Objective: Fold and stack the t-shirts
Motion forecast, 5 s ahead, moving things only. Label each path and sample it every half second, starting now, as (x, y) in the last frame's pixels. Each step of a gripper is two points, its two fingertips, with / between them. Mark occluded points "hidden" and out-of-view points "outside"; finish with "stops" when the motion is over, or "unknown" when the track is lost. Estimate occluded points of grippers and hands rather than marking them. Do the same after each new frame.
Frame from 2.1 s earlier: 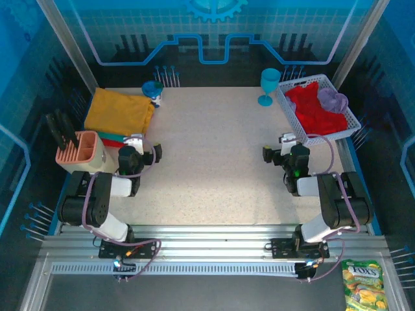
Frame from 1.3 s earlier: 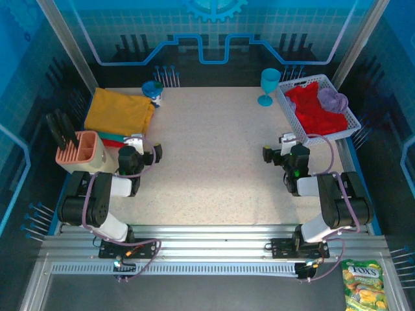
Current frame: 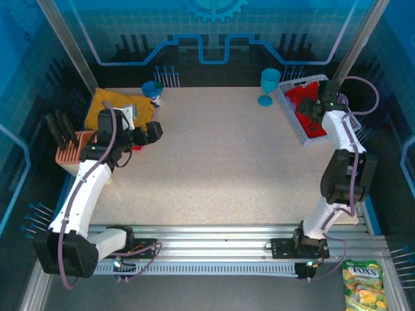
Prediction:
robot's left gripper: (138, 133)/(159, 128) (142, 143)/(162, 138) (142, 143)/(162, 138) (144, 143)/(164, 139) (146, 143)/(166, 138) (146, 143)/(166, 138) (149, 145)/(168, 140) (150, 145)/(169, 140) (150, 145)/(169, 140) (152, 146)/(170, 140) (153, 146)/(172, 141)
robot's right gripper: (304, 109)/(322, 118) (303, 107)/(314, 115) (297, 113)/(308, 121) (301, 118)/(301, 118) (314, 94)/(315, 94) (313, 107)/(321, 112) (305, 112)/(323, 124) (301, 107)/(321, 116) (298, 96)/(319, 103) (295, 94)/(315, 100) (304, 99)/(322, 106)

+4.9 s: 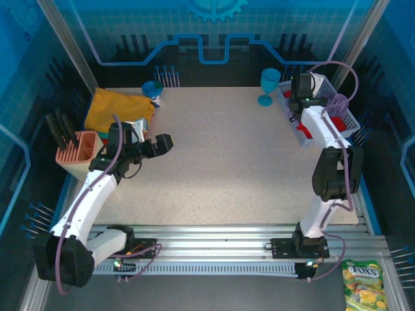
red t-shirt: (315, 115) (315, 115) (315, 115) (315, 115) (315, 115) (315, 115) (315, 115) (315, 115) (315, 115) (314, 110) (303, 108)
robot's left gripper: (153, 146)/(171, 141) (154, 145)/(172, 140) (154, 145)/(172, 140) (154, 145)/(172, 140) (154, 145)/(172, 140) (154, 145)/(172, 140) (154, 145)/(172, 140) (154, 145)/(172, 140) (154, 145)/(172, 140) (154, 145)/(172, 140) (165, 142)/(181, 137)
robot's right gripper: (301, 96)/(320, 102) (305, 110)/(319, 115) (299, 116)/(312, 120) (303, 120)/(307, 120) (297, 117)/(311, 120) (303, 117)/(310, 119) (299, 116)/(312, 119) (304, 118)/(308, 119) (310, 113)/(310, 113) (326, 75)/(326, 75) (282, 81)/(282, 81)

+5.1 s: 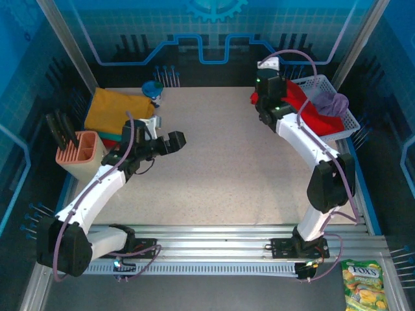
red t-shirt: (300, 108) (262, 94) (243, 105) (232, 129) (222, 141) (222, 141) (222, 141) (222, 141) (214, 141) stops
purple t-shirt: (318, 112) (317, 113) (313, 114) (311, 116) stops
robot's left gripper: (168, 143)/(185, 138) (190, 137)/(206, 135) (209, 115)/(223, 113) (181, 128)/(201, 127) (166, 138)/(187, 135) (188, 128)/(209, 128) (216, 104)/(233, 108) (208, 127)/(224, 129) (205, 112)/(222, 114) (195, 136)/(211, 134) (187, 161)/(205, 156)
robot's right gripper: (275, 76)/(276, 76) (252, 31)/(253, 31) (204, 56)/(204, 56) (192, 102)/(193, 101) (216, 143)/(239, 139) (239, 159)/(260, 158) (240, 163)/(261, 161) (239, 164)/(255, 165) (219, 166)/(223, 166) (222, 156)/(244, 157) (242, 144)/(262, 147)

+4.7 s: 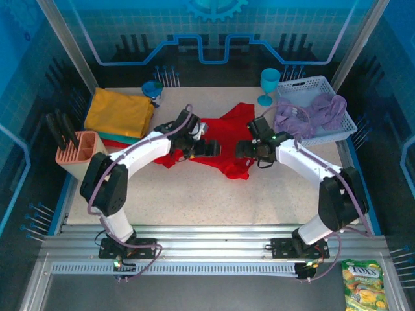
red t-shirt: (211, 142) (211, 142) (219, 149) (226, 157) (232, 162) (229, 158) (226, 155) (221, 153) (210, 154) (206, 154) (206, 154)
robot's left gripper: (200, 154)/(217, 153) (184, 160)/(202, 154) (197, 139)/(214, 134) (211, 119)/(227, 114) (179, 137)/(197, 129) (188, 185)/(202, 179) (202, 179)/(204, 178) (178, 142)/(178, 142) (160, 141)/(173, 136) (177, 186)/(189, 181) (184, 195)/(193, 191)
robot's right gripper: (240, 153)/(260, 156) (249, 141)/(267, 145) (252, 148)/(252, 148) (203, 175)/(212, 176) (222, 146)/(243, 149) (243, 143)/(260, 148) (247, 145)/(261, 149) (252, 157)/(252, 157) (231, 168)/(252, 174) (247, 149)/(268, 155) (251, 163)/(271, 170)

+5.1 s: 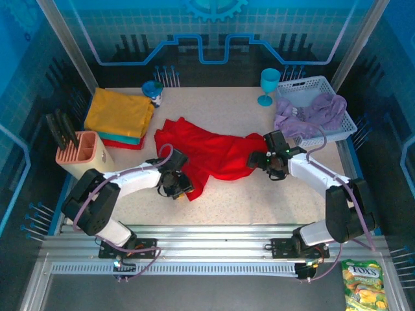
red t-shirt: (206, 154) (207, 151) (202, 154) (207, 149) (213, 144) (213, 144) (212, 144) (211, 146) (211, 149) (213, 154) (214, 156)
robot's left gripper: (184, 195)/(191, 192) (182, 174)/(183, 173) (162, 165)/(162, 165) (150, 158)/(150, 158) (147, 129)/(147, 129) (145, 128)/(145, 128) (146, 134)/(147, 134) (150, 138)/(150, 137) (145, 133)/(146, 133) (142, 130)/(142, 130) (142, 131)/(142, 130)
robot's right gripper: (251, 164)/(272, 171) (249, 158)/(267, 167) (258, 148)/(259, 149) (253, 129)/(267, 136) (262, 156)/(277, 163) (266, 154)/(274, 160) (265, 145)/(271, 151) (266, 146)/(266, 147) (279, 142)/(279, 142) (269, 169)/(288, 179) (268, 175)/(277, 180)

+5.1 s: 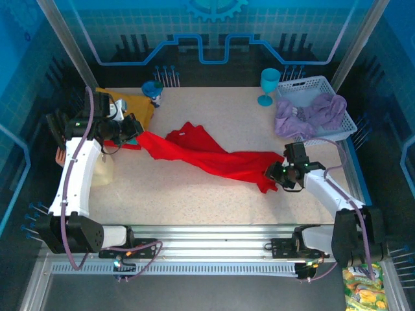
red t-shirt: (214, 156) (220, 154) (248, 159) (246, 164) (246, 167) (246, 167) (245, 167) (245, 167) (245, 166) (246, 162) (232, 153)
robot's left gripper: (142, 131)/(142, 131) (141, 119)/(141, 118) (117, 88)/(117, 88) (169, 171)/(175, 166) (191, 197)/(199, 193) (201, 199)/(208, 196) (198, 200)/(207, 198) (193, 197)/(204, 197) (197, 201)/(205, 200) (197, 188)/(198, 188) (153, 112)/(153, 111)
robot's right gripper: (268, 175)/(275, 179) (283, 137)/(284, 137) (309, 110)/(310, 110) (293, 125)/(294, 126) (289, 132)/(290, 132) (290, 133)/(290, 133) (290, 135)/(291, 136) (290, 137)/(290, 137) (290, 137)/(291, 137) (292, 140)/(293, 140) (300, 131)/(301, 131)

